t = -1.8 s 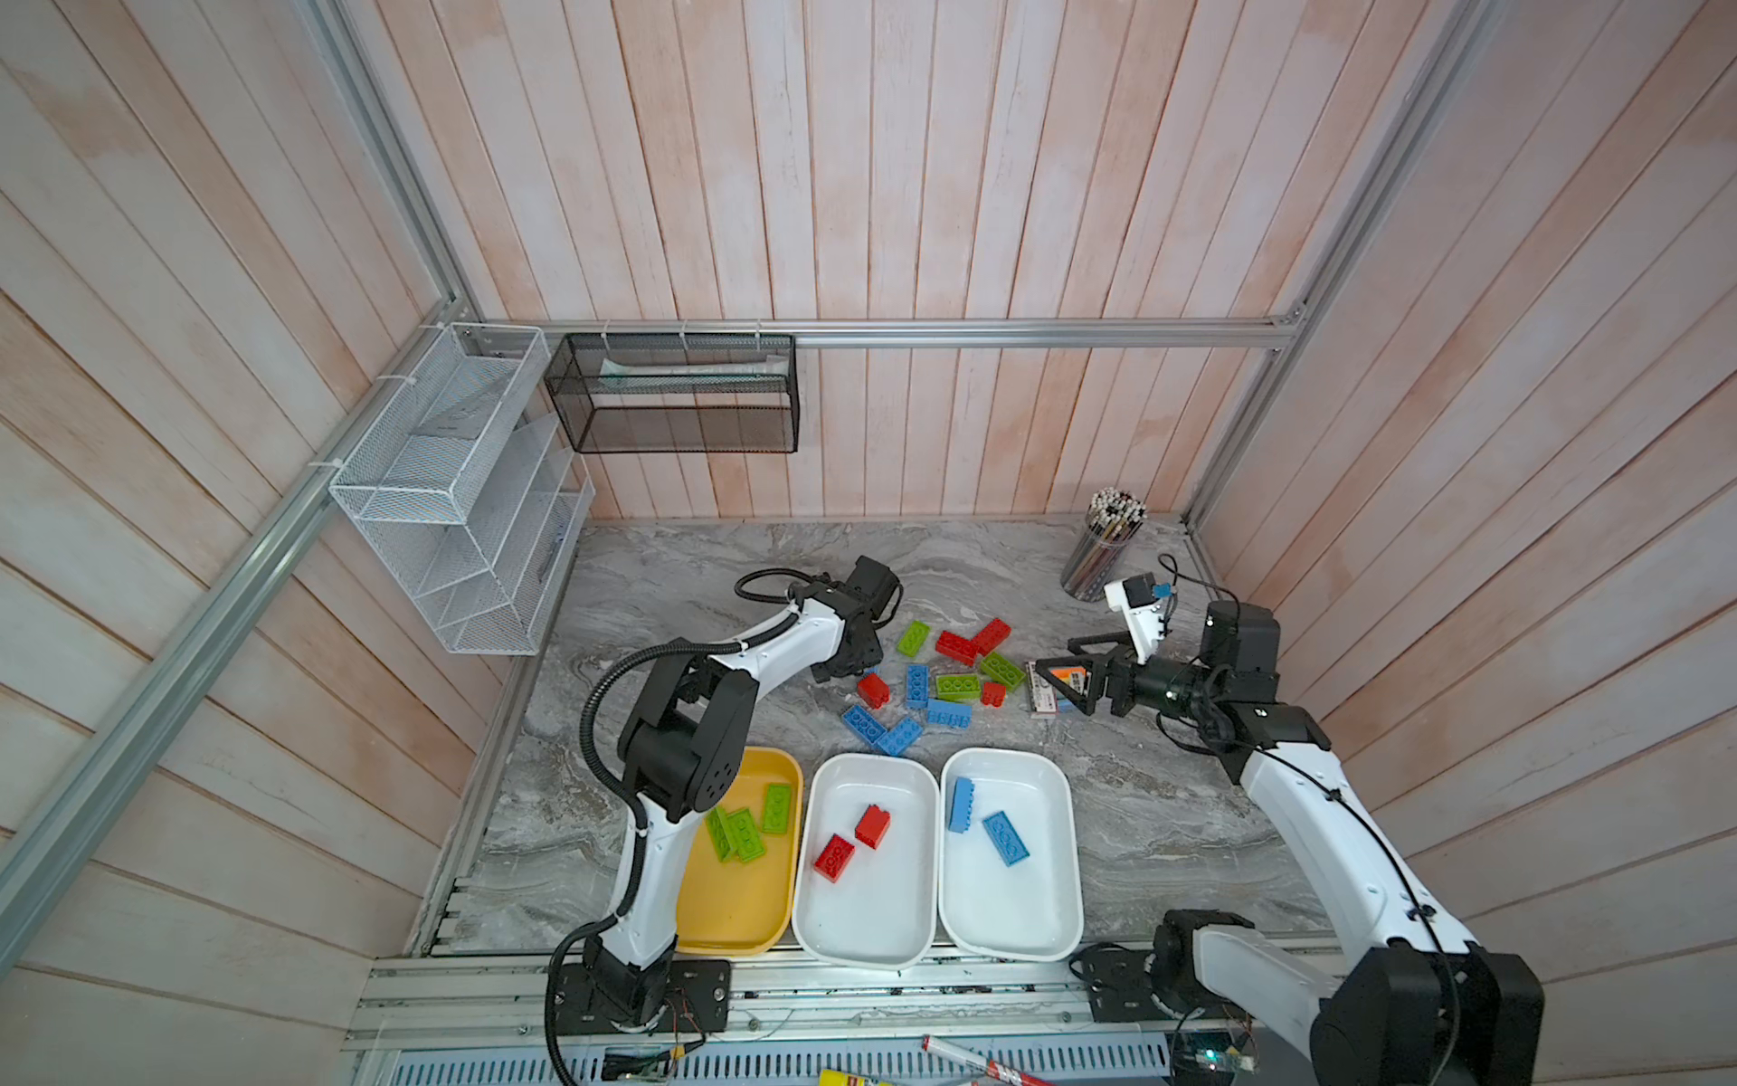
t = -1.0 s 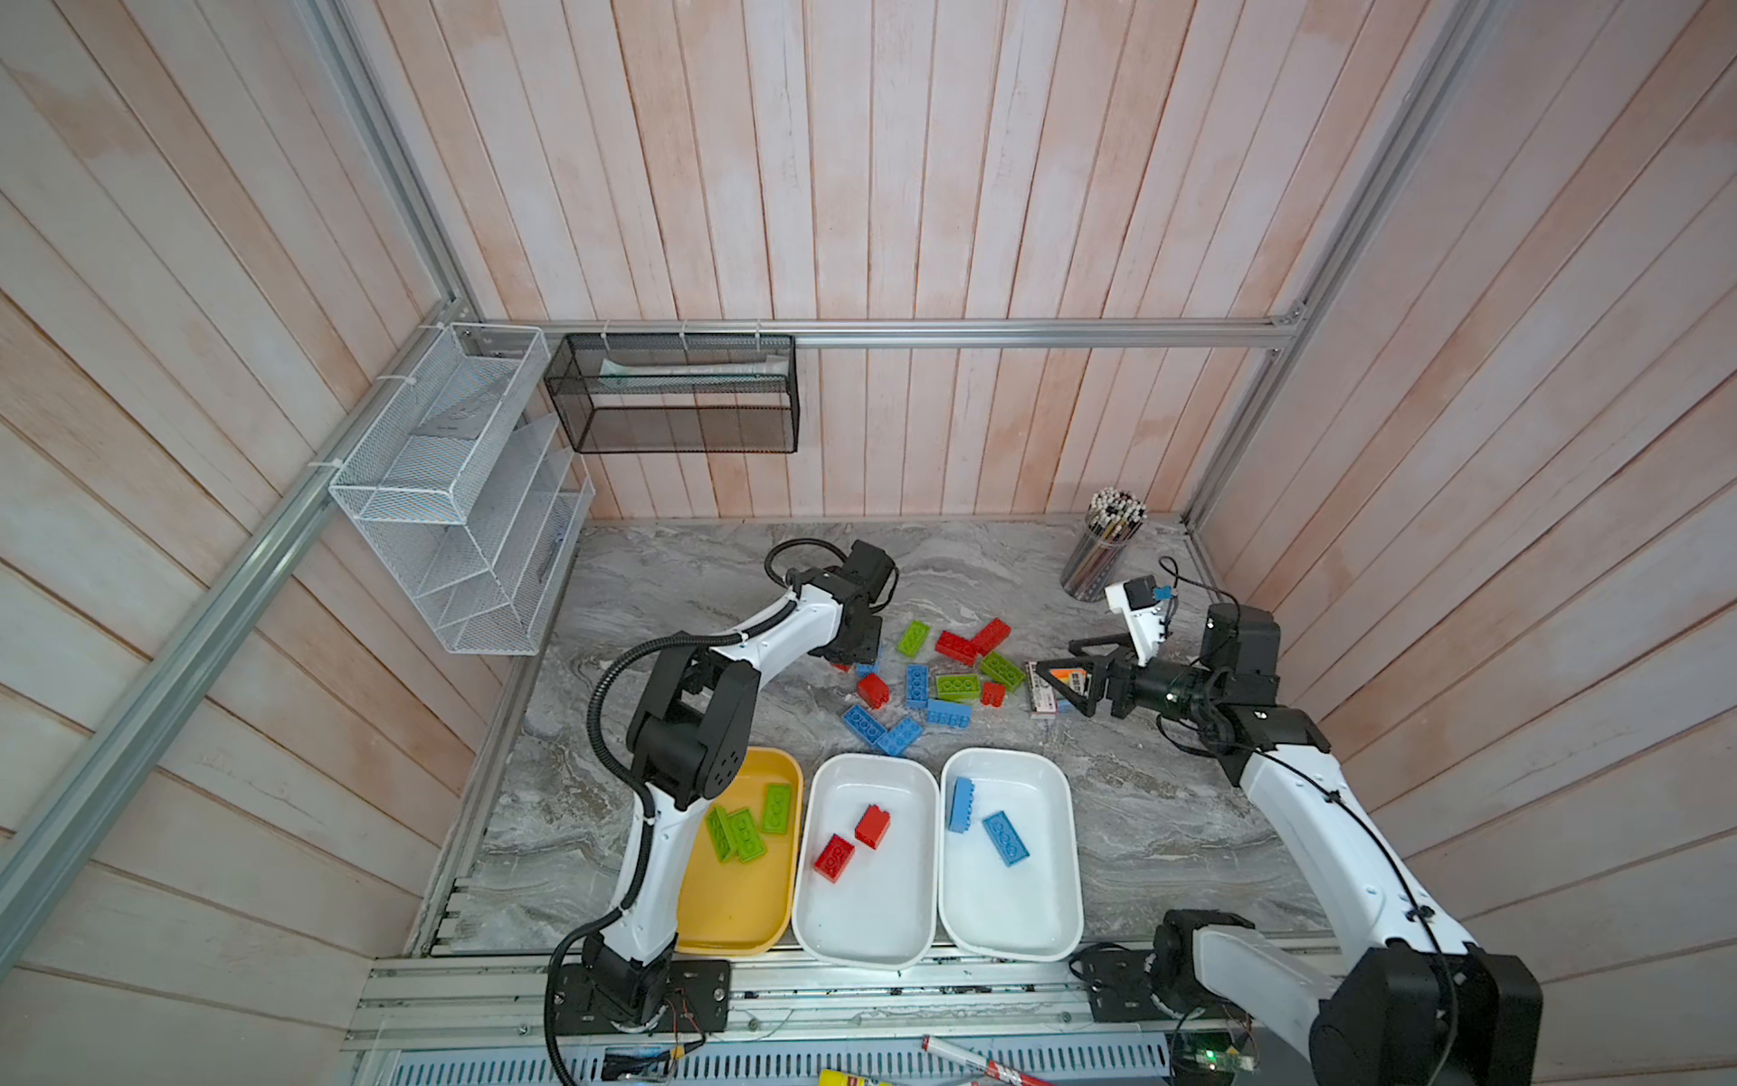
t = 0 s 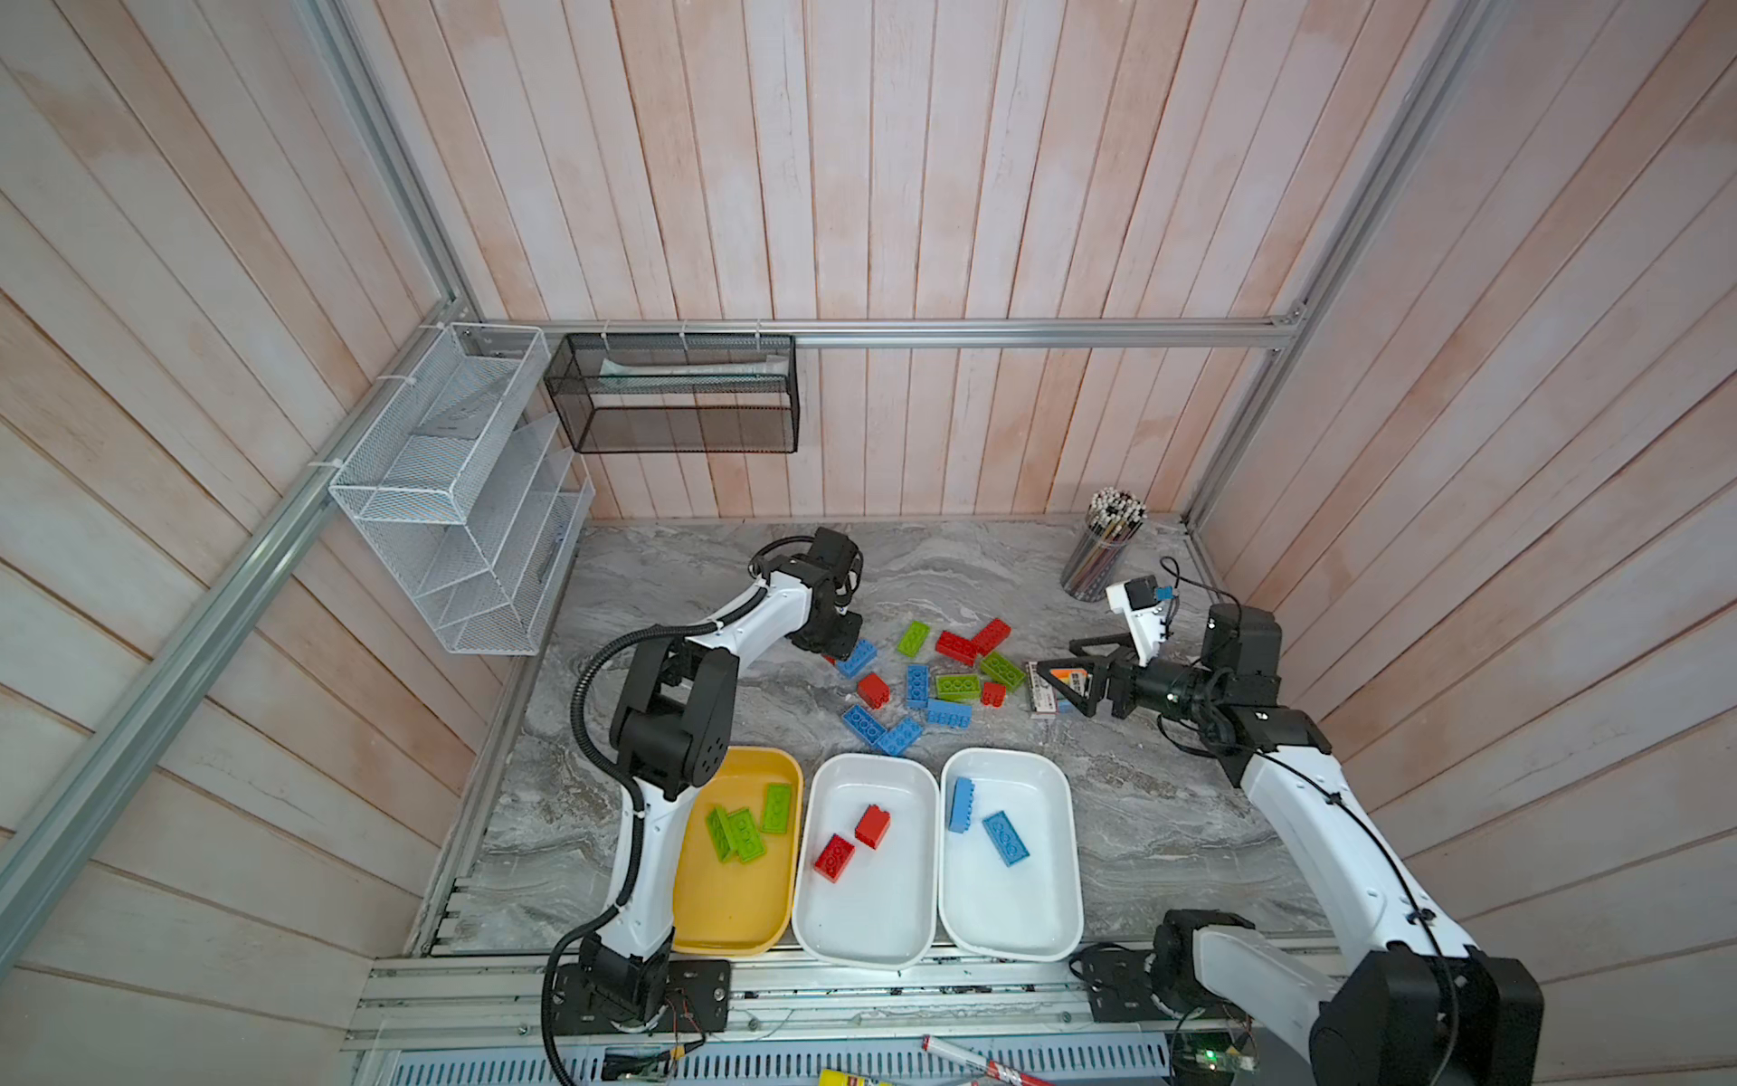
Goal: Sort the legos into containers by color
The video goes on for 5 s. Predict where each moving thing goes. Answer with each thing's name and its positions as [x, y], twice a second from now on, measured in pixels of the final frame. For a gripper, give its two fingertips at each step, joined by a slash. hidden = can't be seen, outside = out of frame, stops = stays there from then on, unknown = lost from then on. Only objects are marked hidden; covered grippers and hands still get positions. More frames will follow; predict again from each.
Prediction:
small red lego brick: [828, 649] [826, 647] [822, 645] [820, 643] hidden [839, 814] [843, 803] stops
robot's left gripper: [823, 642]/[848, 650] [818, 637]/[838, 643] [808, 636]/[831, 644] [816, 636]/[832, 642] [844, 655]/[865, 660] [837, 807]/[859, 811] [838, 794]/[875, 800] [843, 660]/[879, 671] [845, 643]/[874, 658] [844, 650]/[860, 659] [855, 641]/[872, 650]

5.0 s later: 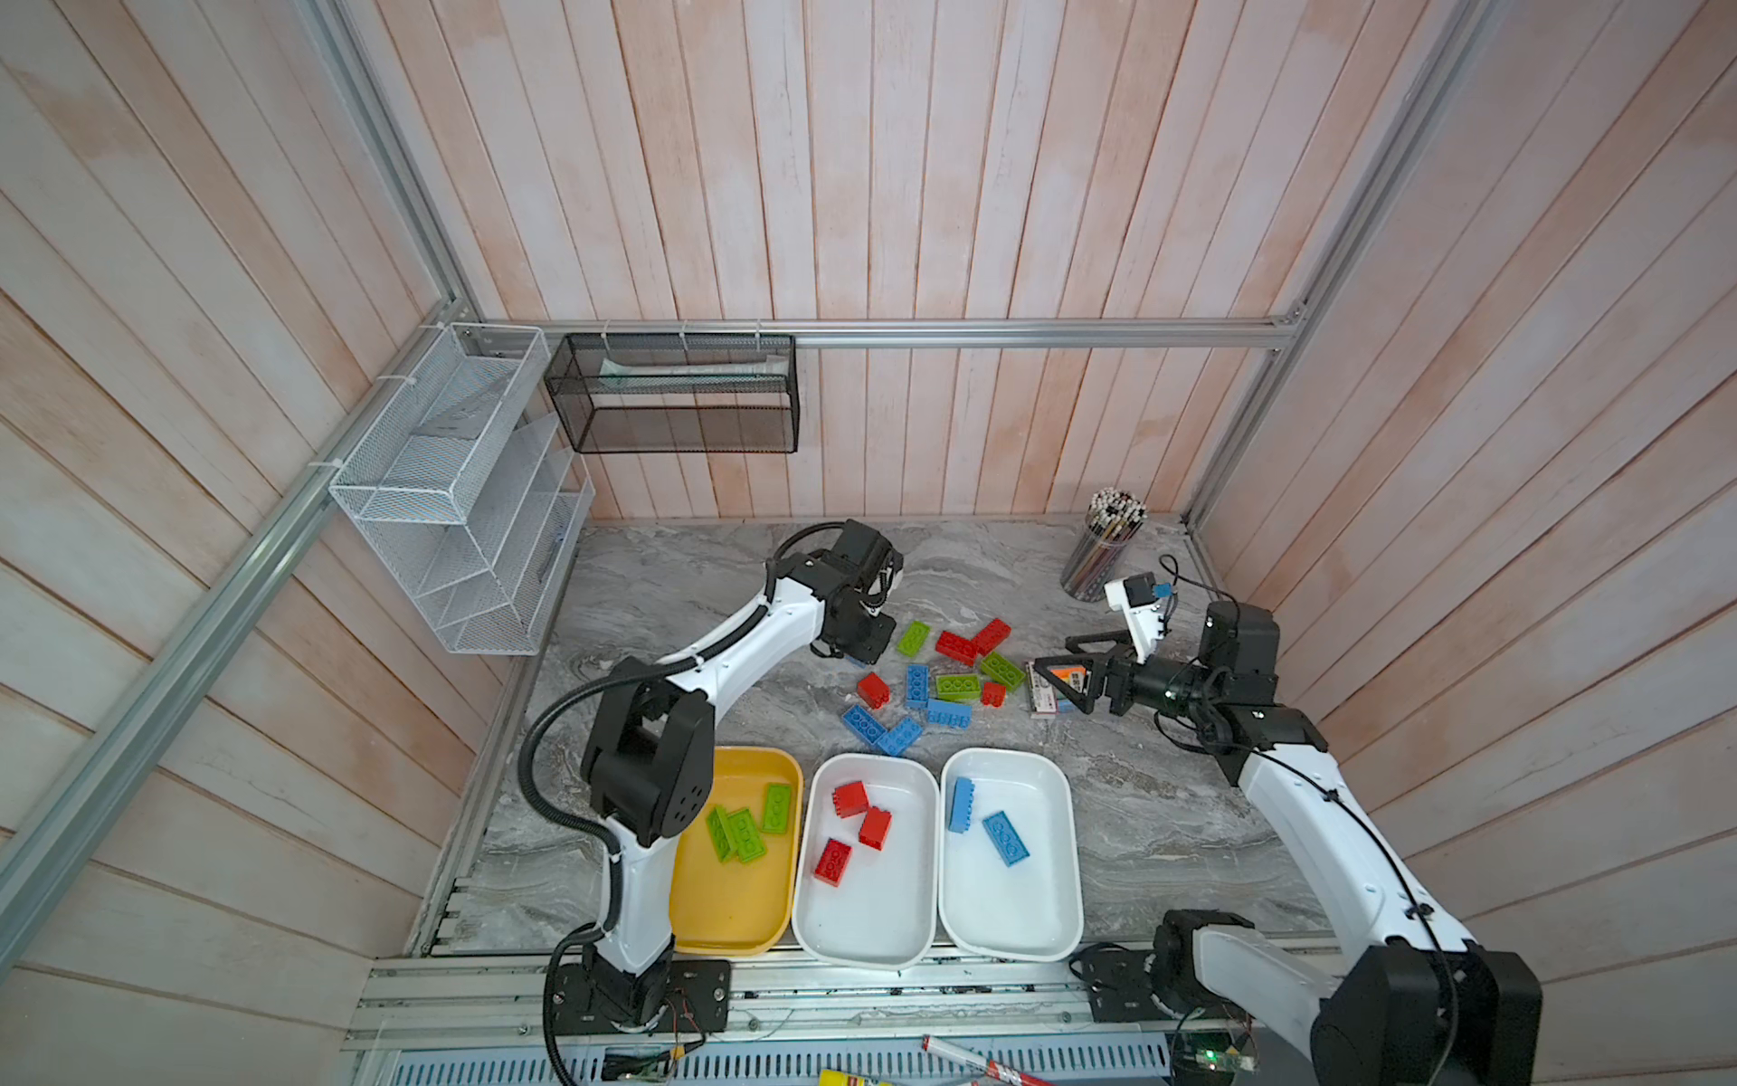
blue lego brick: [863, 722] hidden [863, 722] hidden [863, 722] [863, 722] [863, 722] [850, 717] hidden hidden [969, 877]
robot's left gripper: [859, 640]/[877, 649] [962, 770]/[983, 781] [987, 804]/[1021, 819] [918, 712]/[961, 721] [832, 727]/[873, 712] [841, 738]/[879, 719] [847, 733]/[877, 718] [839, 717]/[858, 709] [906, 708]/[930, 712] [981, 845]/[1004, 859] [971, 819]/[1015, 845]

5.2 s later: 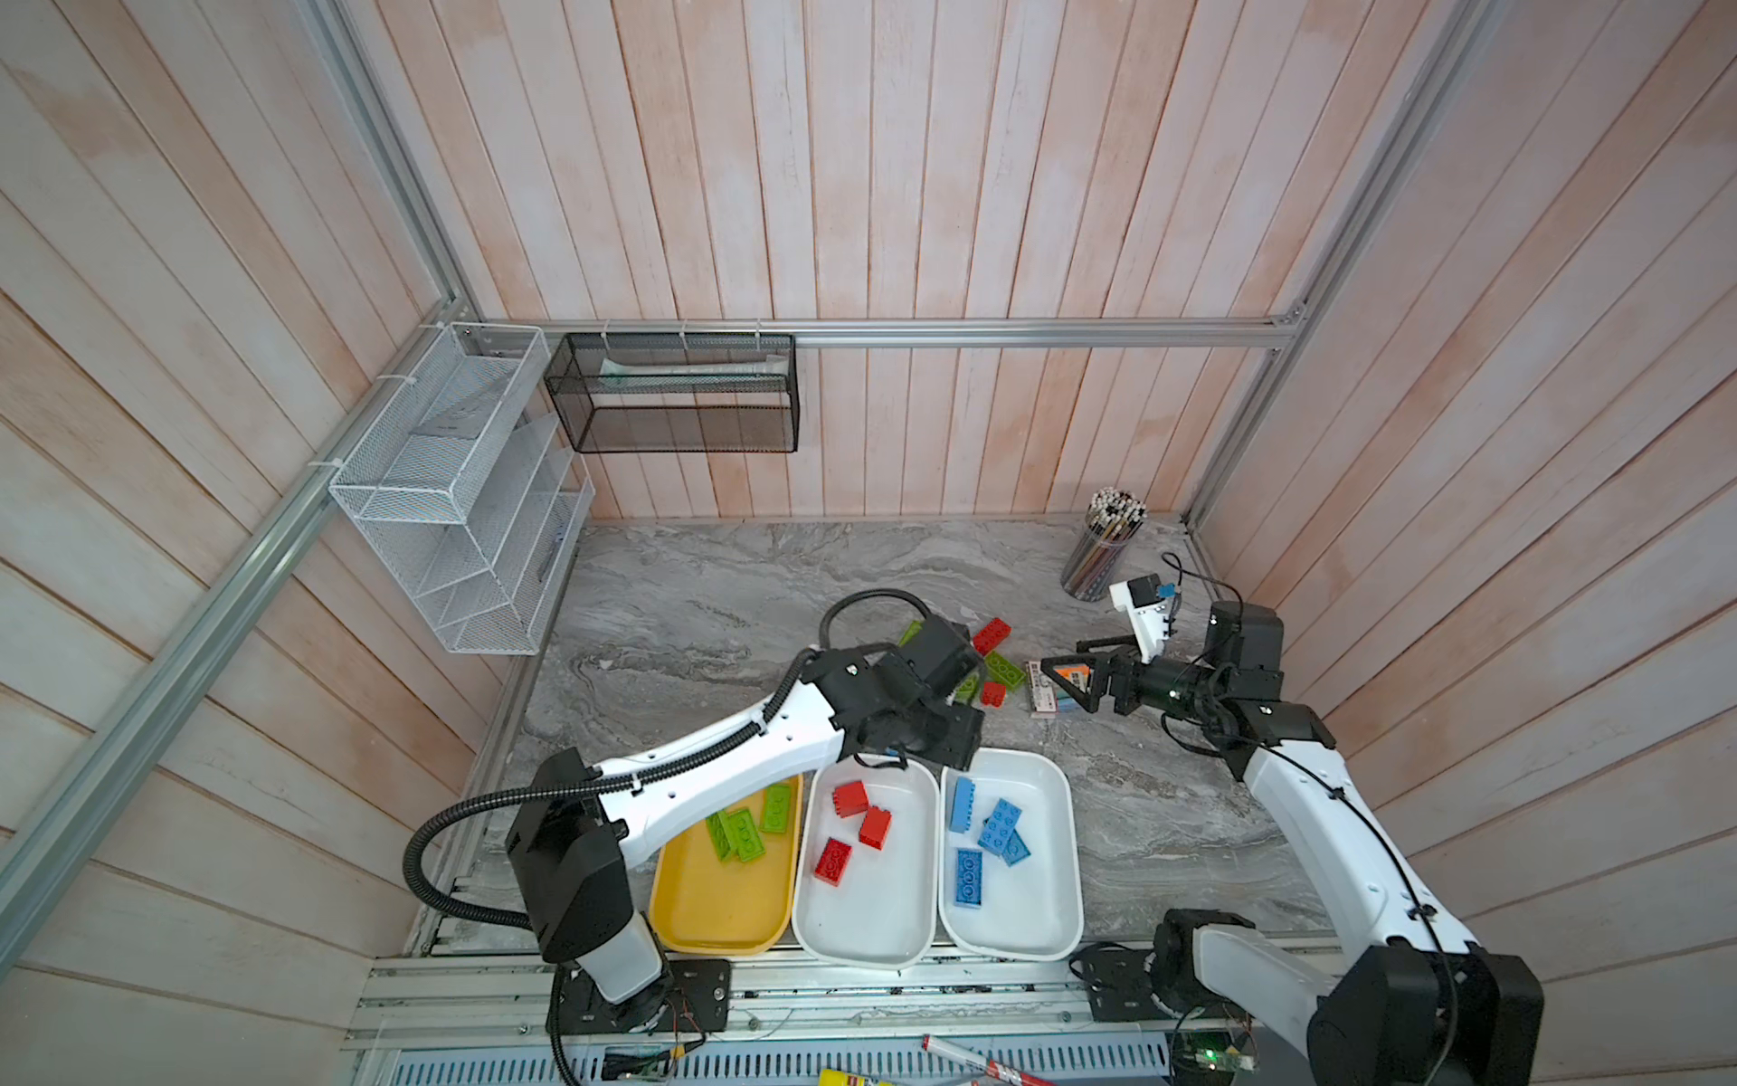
small red lego brick: hidden [871, 690] [871, 690] hidden hidden hidden [885, 869] stops
robot's left gripper: [937, 737]/[982, 752] [862, 664]/[904, 660] [852, 683]/[888, 674] [860, 698]/[884, 692] [860, 687]/[881, 686] [903, 804]/[924, 814] [893, 834]/[929, 848] [898, 696]/[939, 703] [895, 677]/[931, 681] [892, 680]/[920, 684] [886, 682]/[905, 686]

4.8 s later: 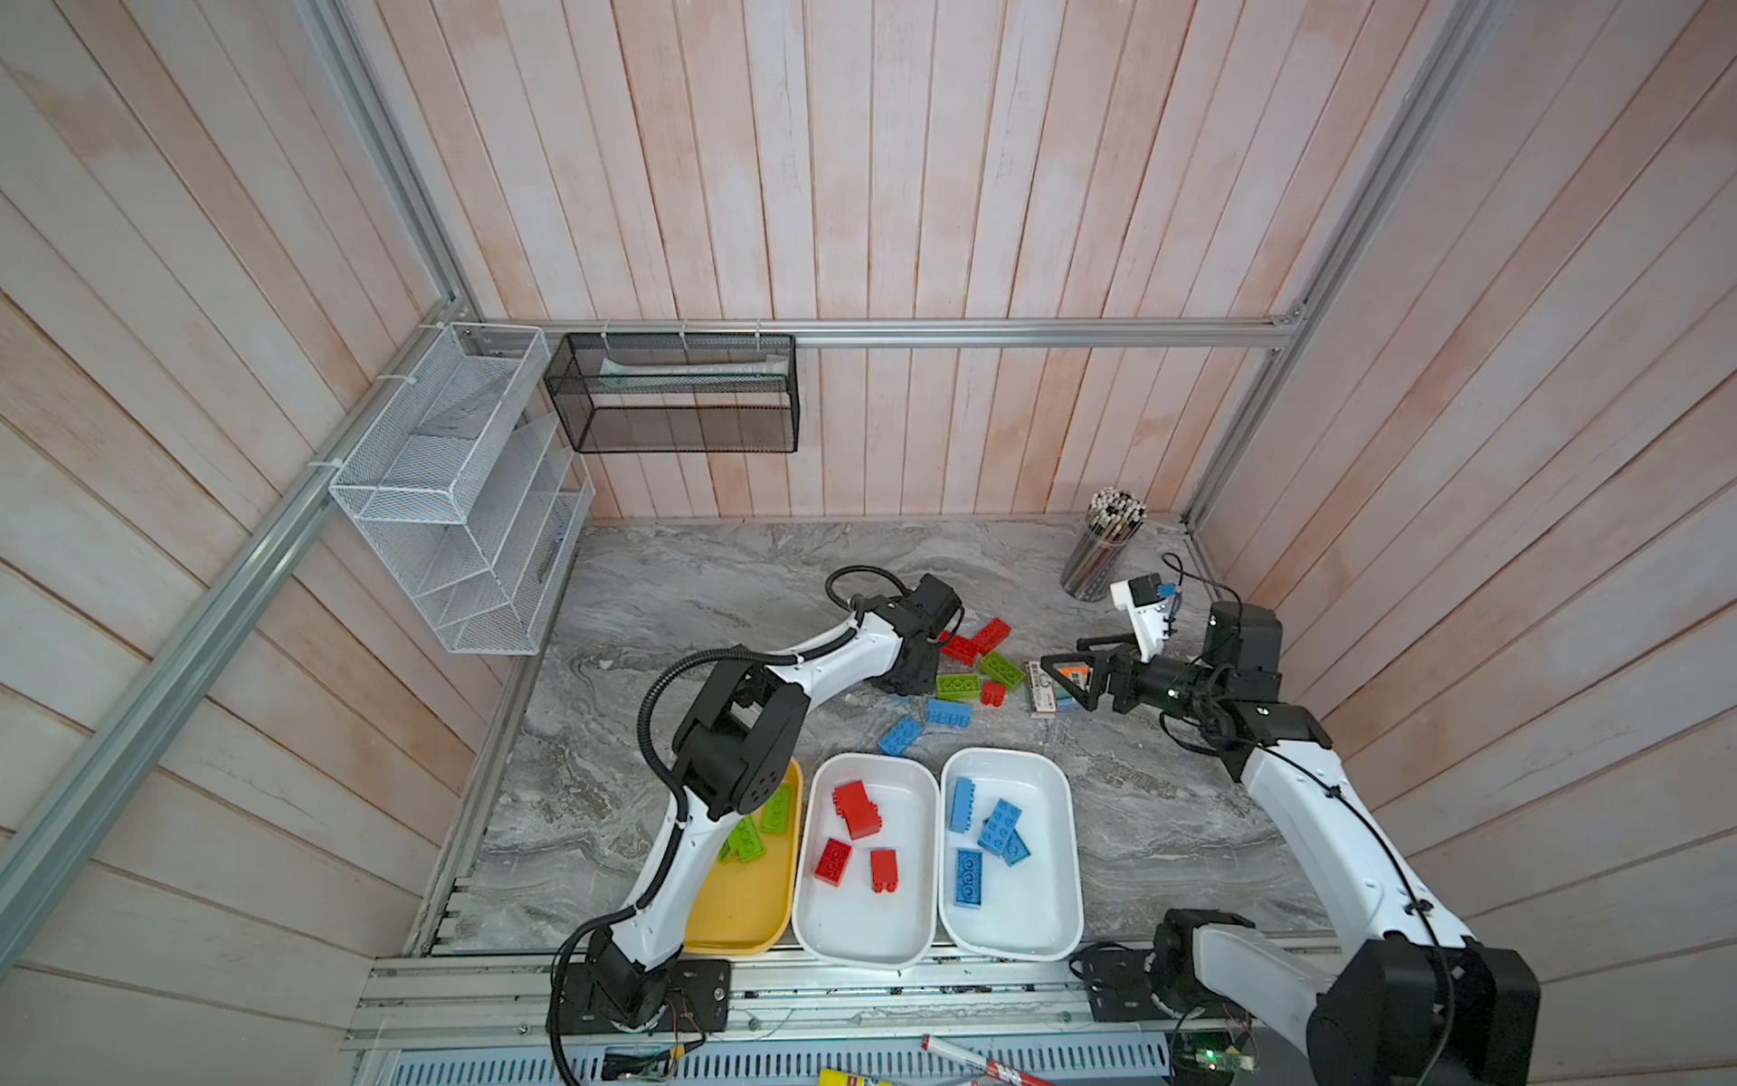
blue lego brick: [898, 736] [898, 736] [898, 736] [898, 736] [898, 736] [898, 736] [898, 736] [898, 736] [890, 734] [922, 767] [966, 809]
robot's left gripper: [893, 678]/[912, 681] [878, 673]/[900, 679] [832, 766]/[854, 770] [914, 820]/[936, 828] [987, 893]/[1012, 909] [983, 789]/[1025, 812] [889, 707]/[924, 725] [887, 719]/[917, 739] [888, 720]/[908, 734] [884, 712]/[900, 723] [985, 766]/[1002, 782]

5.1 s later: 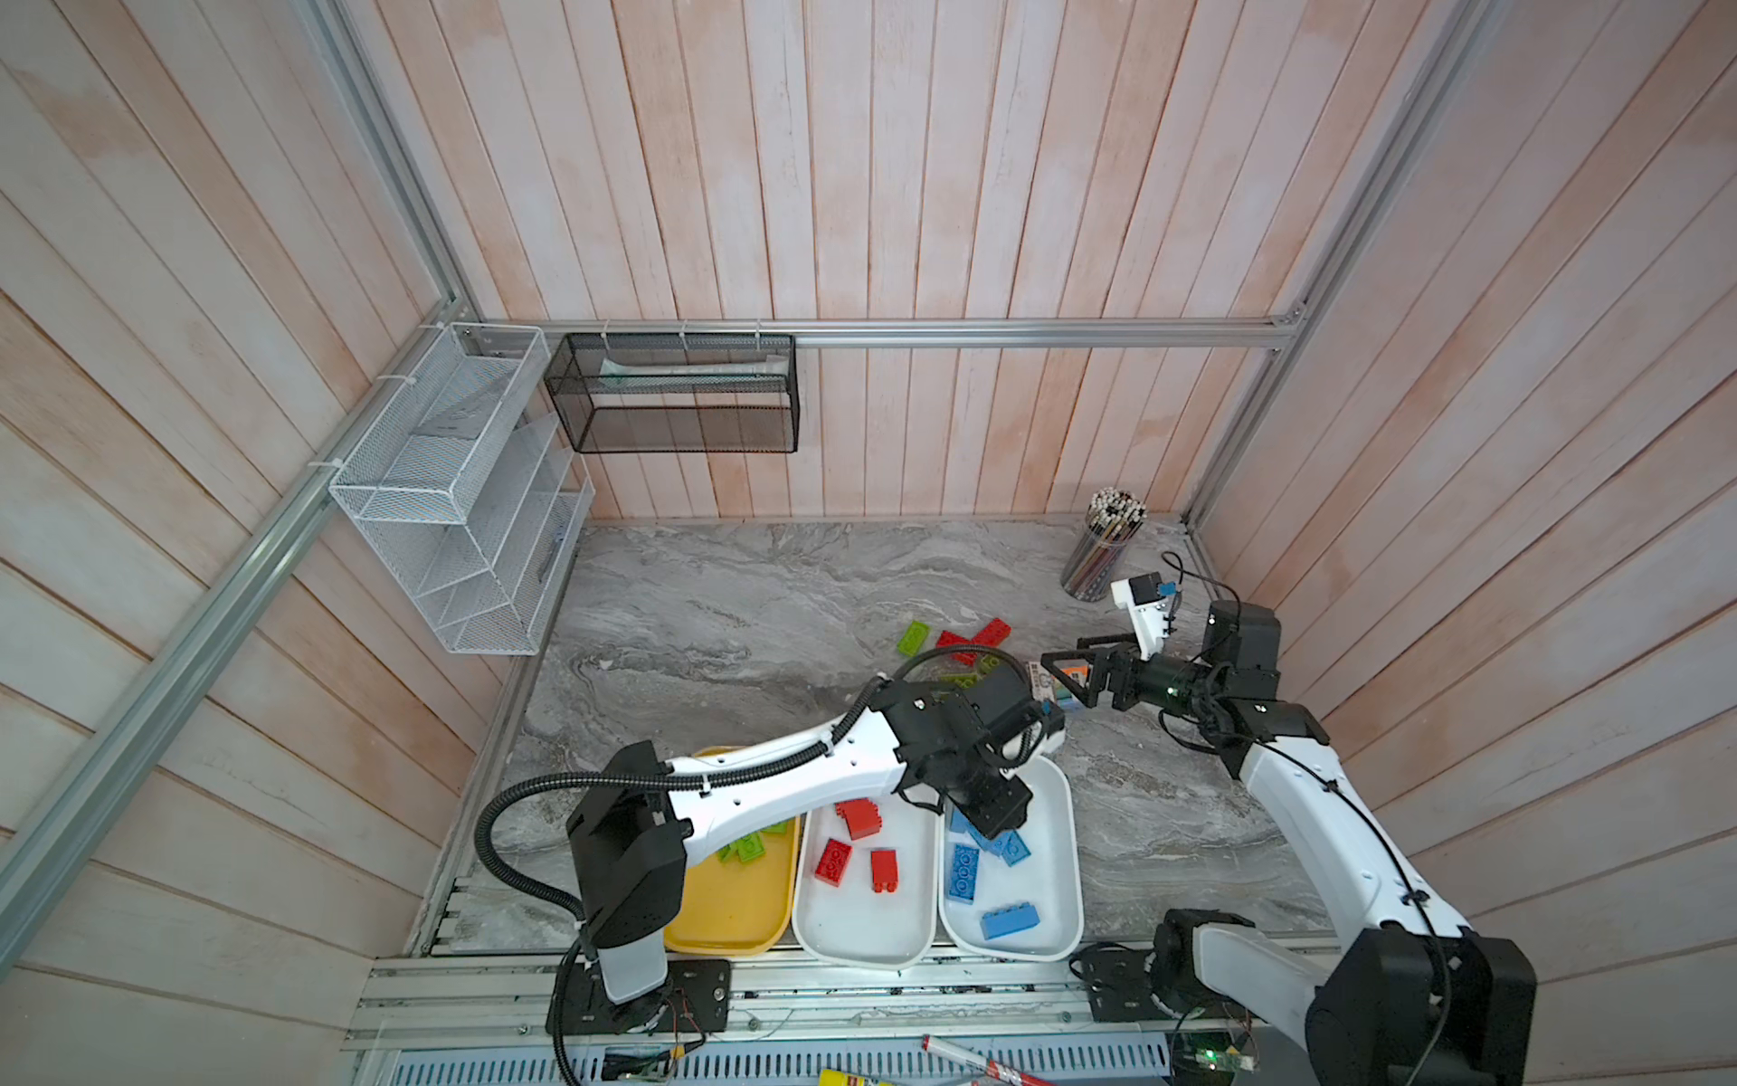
blue lego brick: [974, 817] [1004, 877] stops
green lego brick: [912, 638] hidden hidden [912, 638] hidden hidden hidden hidden hidden [749, 793] [749, 793]
robot's left gripper: [1004, 810]/[1021, 827] [1005, 855]/[1026, 881] [957, 702]/[989, 727] [900, 617]/[931, 632] [901, 623]/[929, 637] [909, 633]/[925, 642] [893, 638]/[910, 646] [776, 749]/[798, 751] [728, 798]/[750, 792] [759, 759]/[797, 748] [856, 655]/[891, 664]

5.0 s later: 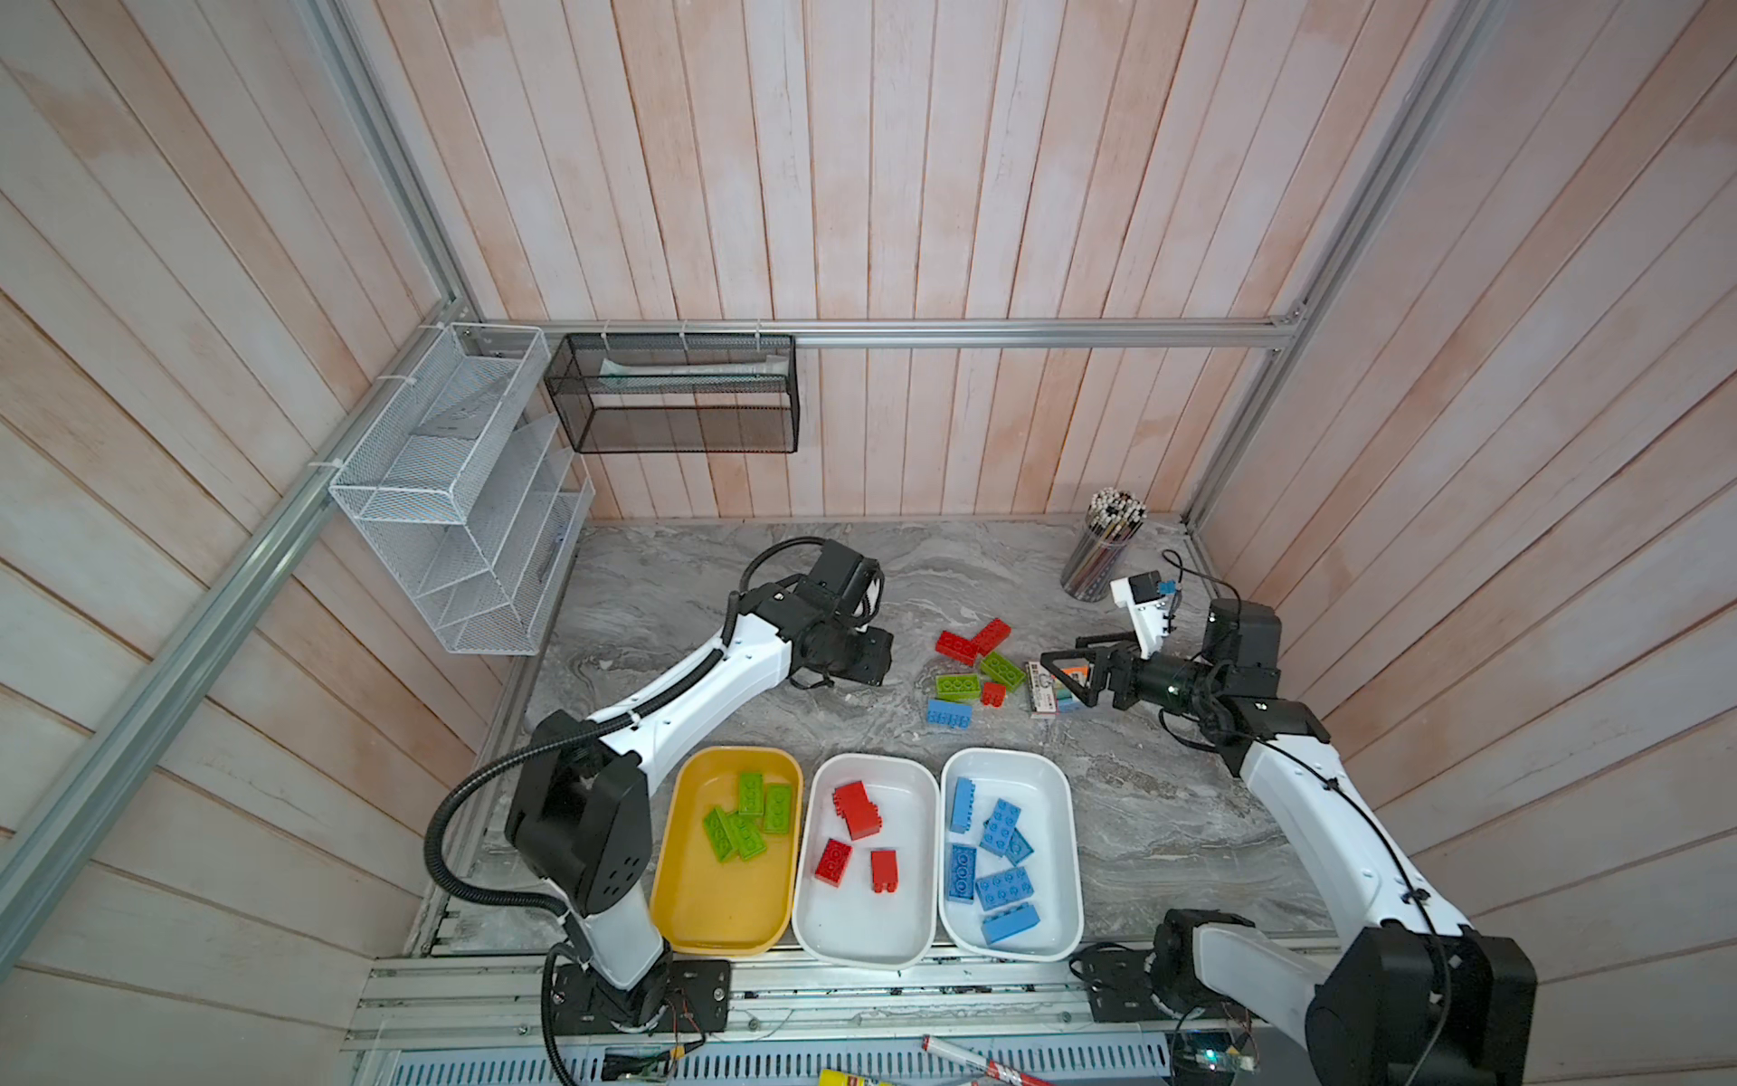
long red lego brick: [958, 646] [958, 646] [957, 647] [956, 648] [954, 646] [935, 692] [898, 804] [896, 839] stops
robot's left gripper: [855, 655]/[891, 664] [883, 628]/[910, 650] [863, 630]/[888, 660] [859, 624]/[888, 661] [860, 622]/[889, 659] [847, 617]/[876, 652] stops
robot's right gripper: [1044, 657]/[1077, 644] [1034, 656]/[1073, 638] [956, 660]/[987, 624] [940, 661]/[961, 631] [945, 660]/[953, 647] [932, 693]/[939, 674] [894, 824]/[896, 798] [902, 776]/[914, 727] [953, 702]/[970, 664] [944, 729]/[953, 702] [939, 730]/[944, 715]

